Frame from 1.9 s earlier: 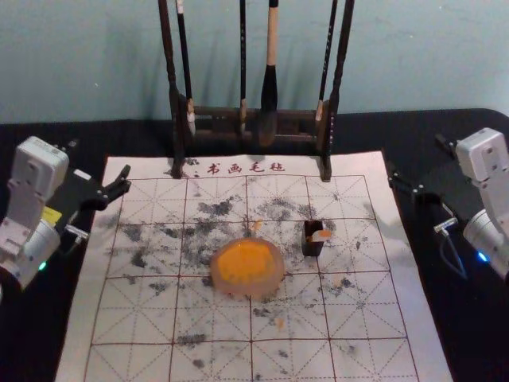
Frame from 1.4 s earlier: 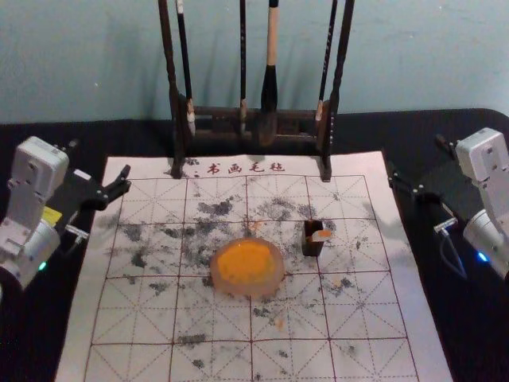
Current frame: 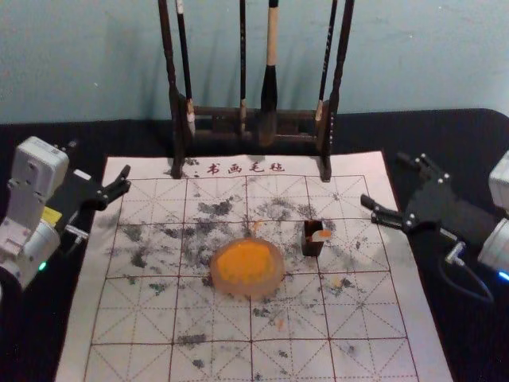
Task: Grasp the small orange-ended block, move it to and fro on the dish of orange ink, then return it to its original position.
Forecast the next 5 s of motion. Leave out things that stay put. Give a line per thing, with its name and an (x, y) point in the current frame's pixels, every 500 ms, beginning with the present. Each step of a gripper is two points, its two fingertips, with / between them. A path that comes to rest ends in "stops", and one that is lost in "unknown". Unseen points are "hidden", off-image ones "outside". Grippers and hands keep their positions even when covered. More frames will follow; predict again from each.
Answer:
orange ink stick: (318, 237) (318, 237) (318, 237) (318, 237) (318, 237) (318, 237) (318, 237) (318, 237) (318, 236) (319, 228) (322, 207)
robot's right gripper: (363, 196)/(397, 155) (341, 251)/(364, 202) (321, 255)/(338, 205) (305, 251)/(321, 202) (310, 251)/(325, 202) (311, 257)/(325, 208) (312, 254)/(324, 209) (314, 242)/(321, 219) (319, 235)/(321, 227) (319, 225)/(321, 217) (323, 201)/(326, 194)

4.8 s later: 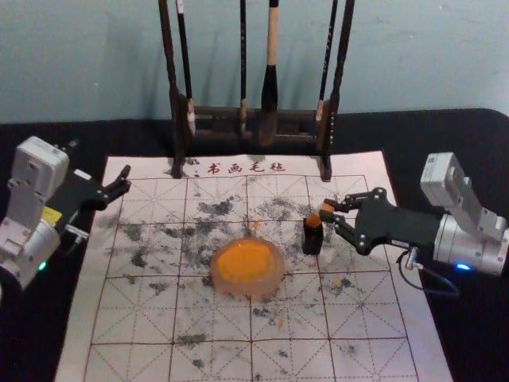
orange ink stick: (321, 216) (318, 197) (295, 199) (268, 216) (259, 226) (250, 237) (251, 241) (257, 242) (264, 249) (262, 258) (254, 262)
robot's right gripper: (322, 210)/(325, 203) (325, 182)/(329, 175) (294, 184)/(298, 178) (259, 212)/(262, 206) (245, 226)/(247, 220) (243, 229)/(246, 223) (247, 228)/(250, 222) (255, 229)/(258, 222) (261, 238)/(264, 231) (259, 247)/(262, 240) (250, 252)/(253, 245)

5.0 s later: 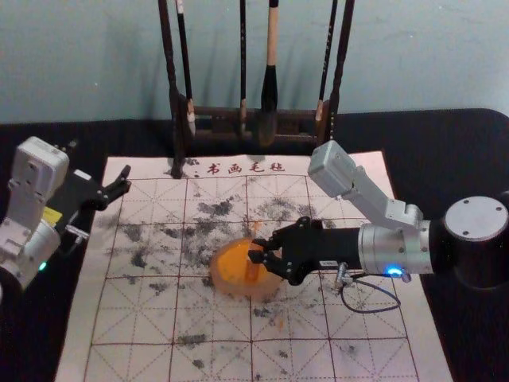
orange ink stick: (254, 262) (249, 255) (245, 248) (240, 240) (251, 239) (259, 240) (263, 246) (260, 254) (249, 256) (235, 254) (233, 248)
robot's right gripper: (250, 252)/(253, 245) (236, 249)/(238, 243) (228, 240)/(231, 234) (239, 228)/(242, 222) (249, 225)/(252, 219) (257, 228)/(260, 222) (262, 236)/(265, 229) (258, 244)/(261, 237) (247, 247)/(250, 241) (233, 242)/(236, 236) (230, 238)/(233, 231)

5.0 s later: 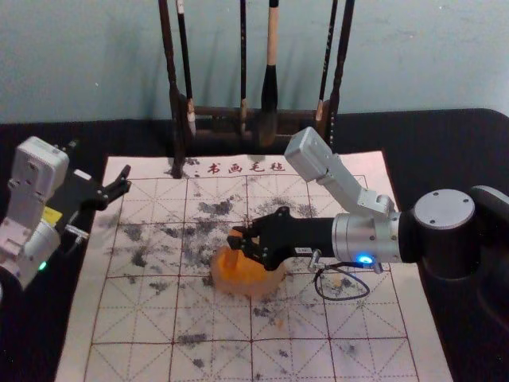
orange ink stick: (233, 248) (240, 240) (250, 238) (258, 240) (260, 248) (252, 255) (240, 256) (239, 249) (245, 240) (257, 225) (273, 206)
robot's right gripper: (230, 238)/(233, 231) (238, 228)/(241, 222) (249, 225)/(252, 219) (257, 229)/(260, 223) (259, 238)/(262, 232) (250, 245)/(253, 239) (236, 246)/(239, 240) (232, 239)/(235, 233) (241, 227)/(244, 221) (247, 224)/(250, 218) (255, 210)/(258, 203)

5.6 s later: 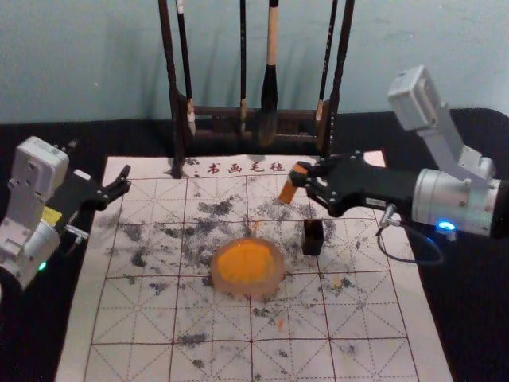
orange ink stick: (292, 184) (322, 200) (323, 206) (321, 212) (320, 218) (319, 224) (317, 228) (317, 230) (317, 228) (318, 227) (317, 234)
robot's right gripper: (295, 172)/(299, 166) (323, 189)/(327, 183) (323, 194)/(328, 189) (321, 199)/(326, 194) (318, 204)/(323, 200) (317, 214)/(322, 210) (316, 218)/(321, 213) (316, 221)/(322, 216) (313, 221)/(322, 213) (304, 228)/(329, 206) (300, 232)/(334, 202)

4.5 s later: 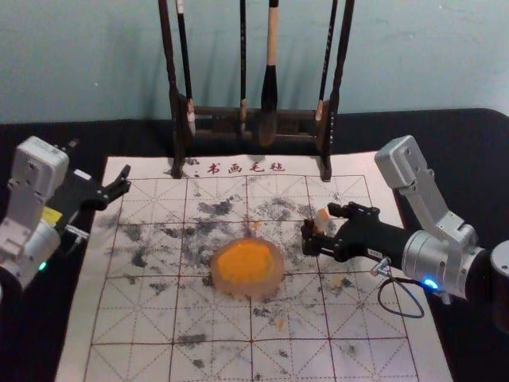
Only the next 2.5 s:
robot's right gripper: (304, 228)/(329, 206) (300, 232)/(334, 202) (314, 171)/(356, 141) (344, 179)/(391, 155) (351, 197)/(397, 175) (350, 196)/(396, 174)

